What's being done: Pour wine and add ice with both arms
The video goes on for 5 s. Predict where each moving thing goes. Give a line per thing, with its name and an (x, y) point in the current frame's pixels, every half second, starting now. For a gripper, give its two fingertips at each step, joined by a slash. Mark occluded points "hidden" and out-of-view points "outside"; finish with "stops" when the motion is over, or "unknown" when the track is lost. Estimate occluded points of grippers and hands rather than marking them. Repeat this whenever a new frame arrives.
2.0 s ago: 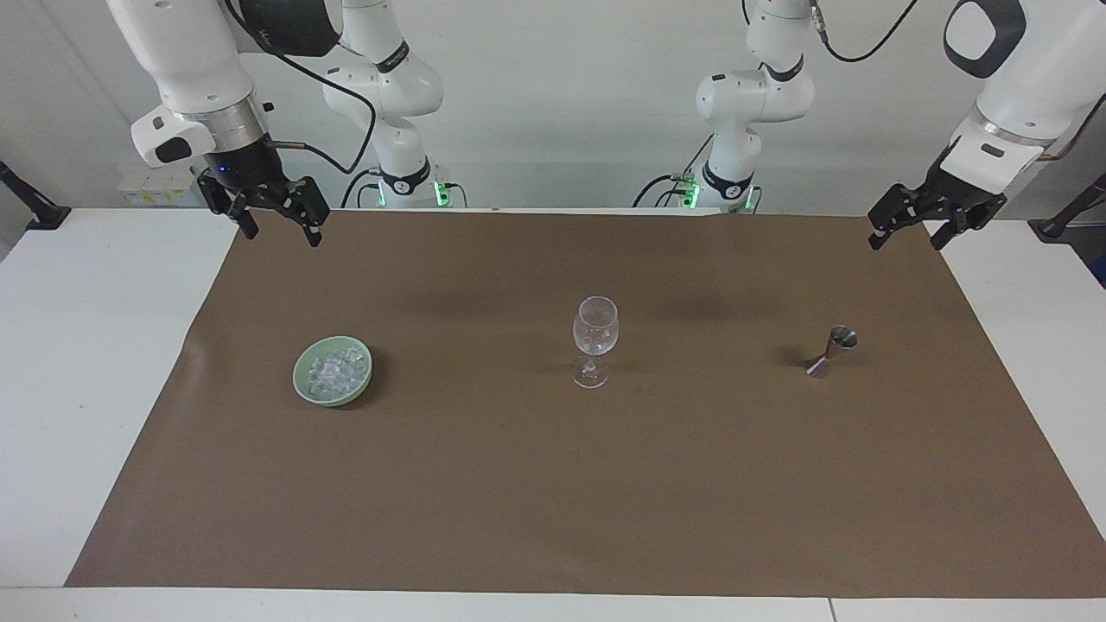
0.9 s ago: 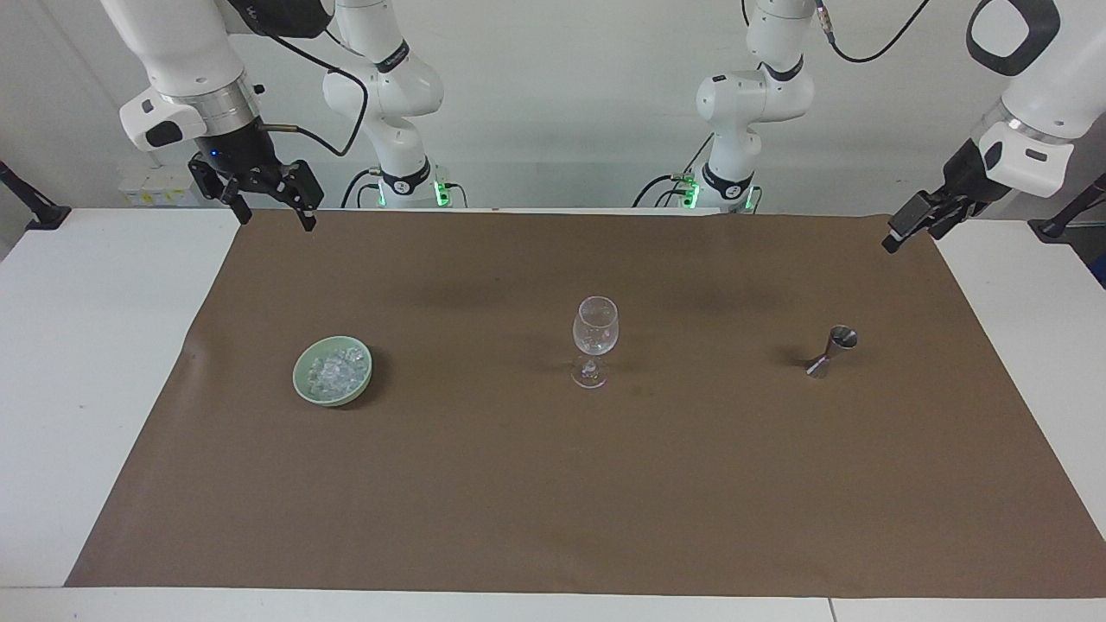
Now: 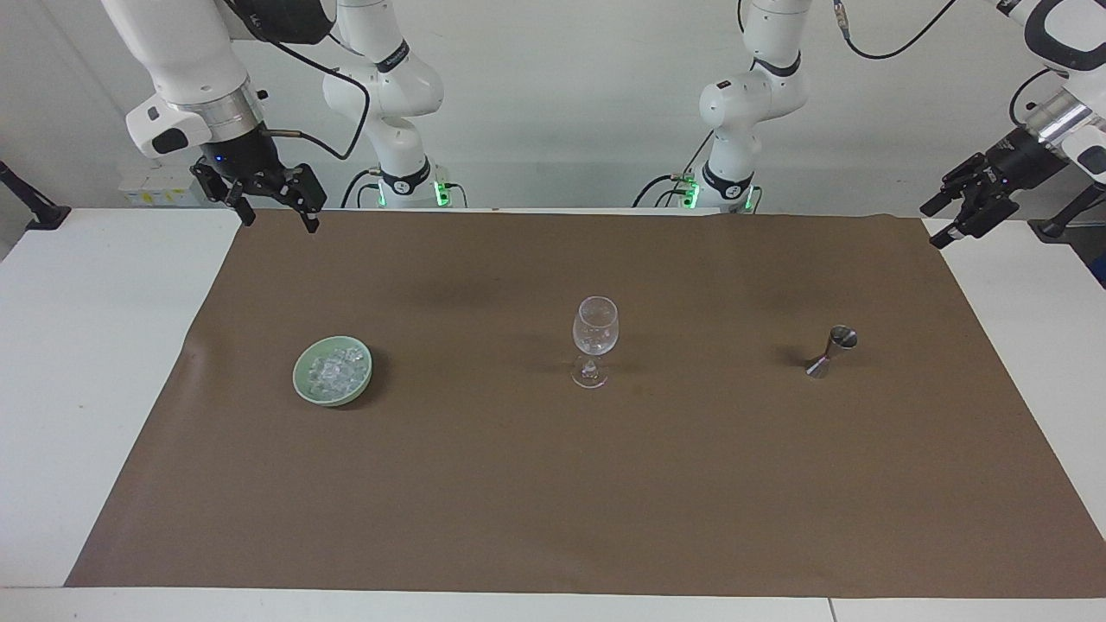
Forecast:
robot's left gripper: (936, 244)/(926, 214) (918, 254)/(900, 225) (931, 257)/(897, 229) (925, 291)/(885, 260) (912, 306)/(871, 276) (897, 319)/(858, 288) (896, 321)/(855, 291) (892, 323)/(852, 293) (894, 324)/(853, 294) (887, 337)/(847, 306) (878, 347)/(838, 316)

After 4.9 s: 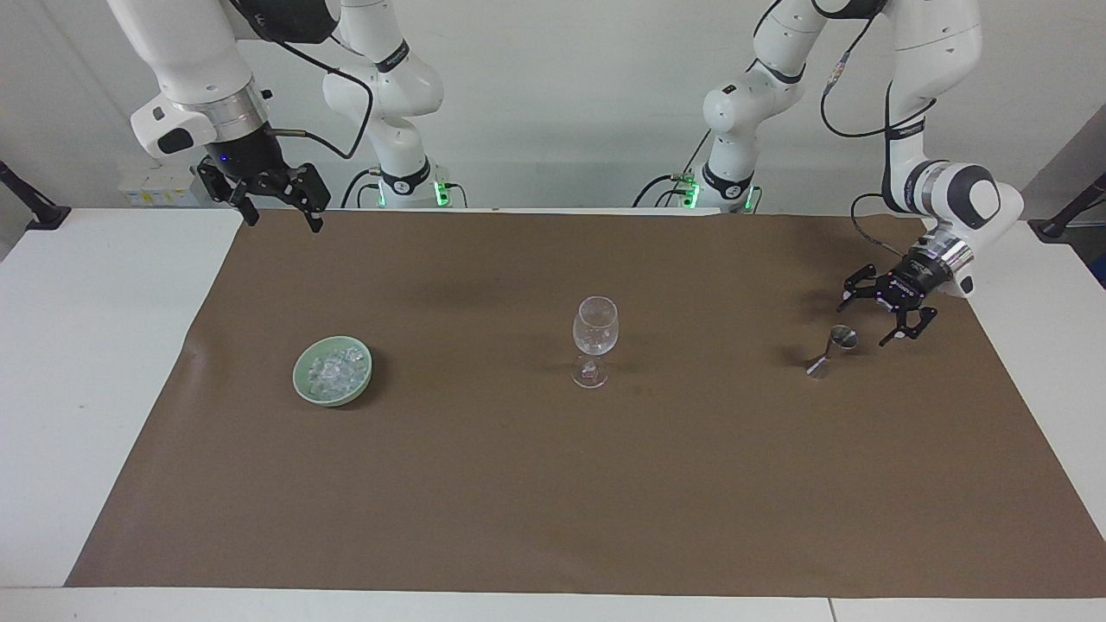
robot's left gripper: (881, 344)/(841, 313) (872, 352)/(831, 322) (864, 358)/(823, 328) (857, 362)/(816, 333) (853, 364)/(813, 335) (854, 365)/(813, 336) (851, 366)/(809, 338) (845, 367)/(808, 341) stops

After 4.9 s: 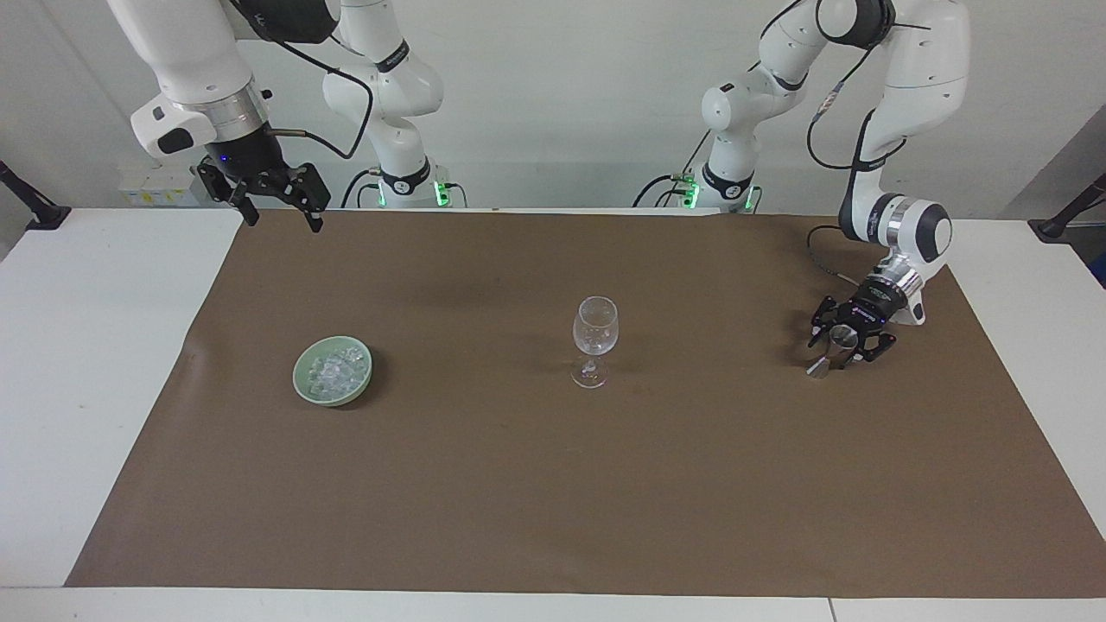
metal jigger: (831, 352) (831, 352) (829, 351) (828, 352) (825, 356) (817, 363) (798, 363) (760, 361) (730, 357) (711, 351) (693, 346)
robot's left gripper: (842, 367)/(812, 347) (839, 366)/(814, 349) (831, 362)/(820, 355) (830, 362)/(821, 356) (832, 366)/(822, 360) (820, 377)/(811, 370) (804, 378)/(794, 371) (773, 378)/(763, 370) (729, 371)/(719, 363) (718, 366)/(709, 359) (698, 360)/(689, 353)

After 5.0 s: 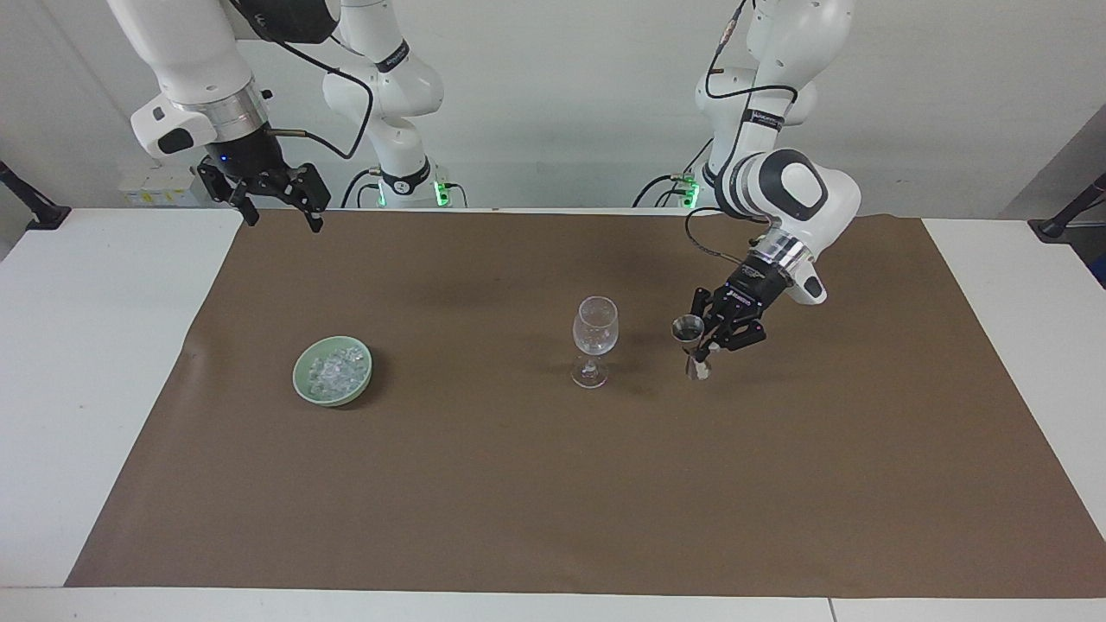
metal jigger: (693, 346) (683, 344) (665, 340) (660, 337) (654, 334) (648, 331) stops
robot's left gripper: (698, 360)/(689, 353) (687, 358)/(679, 351) (670, 353)/(662, 347) (665, 350)/(658, 345) (658, 345)/(651, 340) (652, 343)/(645, 338) (644, 339)/(639, 335) stops

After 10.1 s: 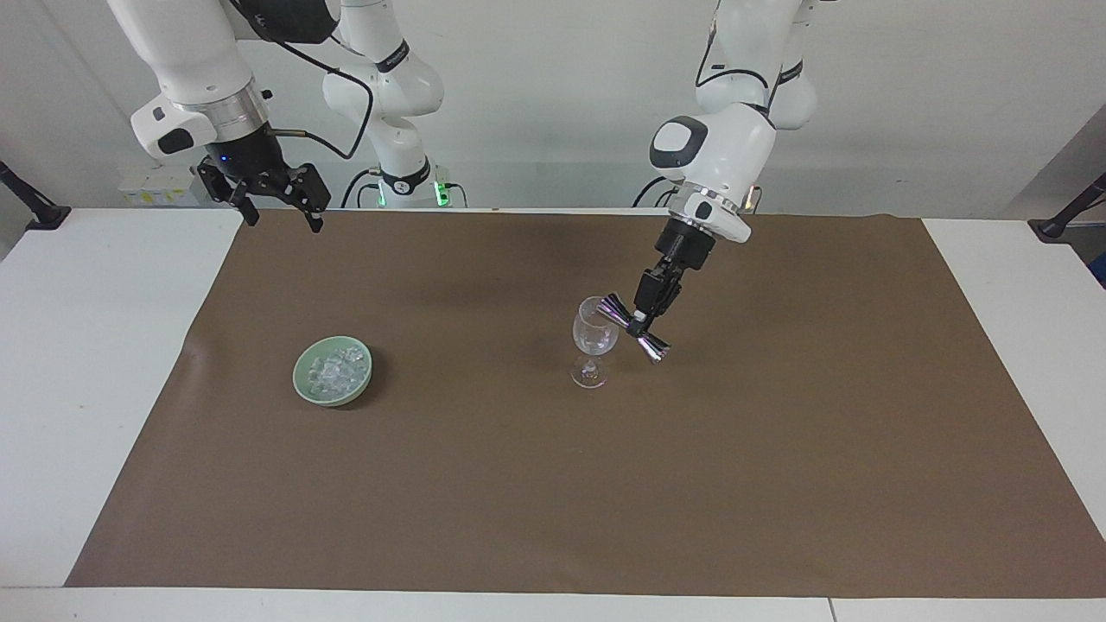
metal jigger: (633, 327) (626, 325) (624, 325) (624, 325) (628, 325) (690, 322) (800, 309) (861, 302) (871, 311) (869, 327) (873, 337)
robot's left gripper: (634, 335)/(637, 336) (625, 332)/(629, 333) (623, 331)/(629, 333) (623, 330)/(629, 333) (623, 330)/(630, 333) (676, 331)/(679, 332) (807, 319)/(802, 317) (875, 306)/(866, 302) (875, 322)/(865, 317) (872, 339)/(862, 333) (874, 351)/(864, 344)

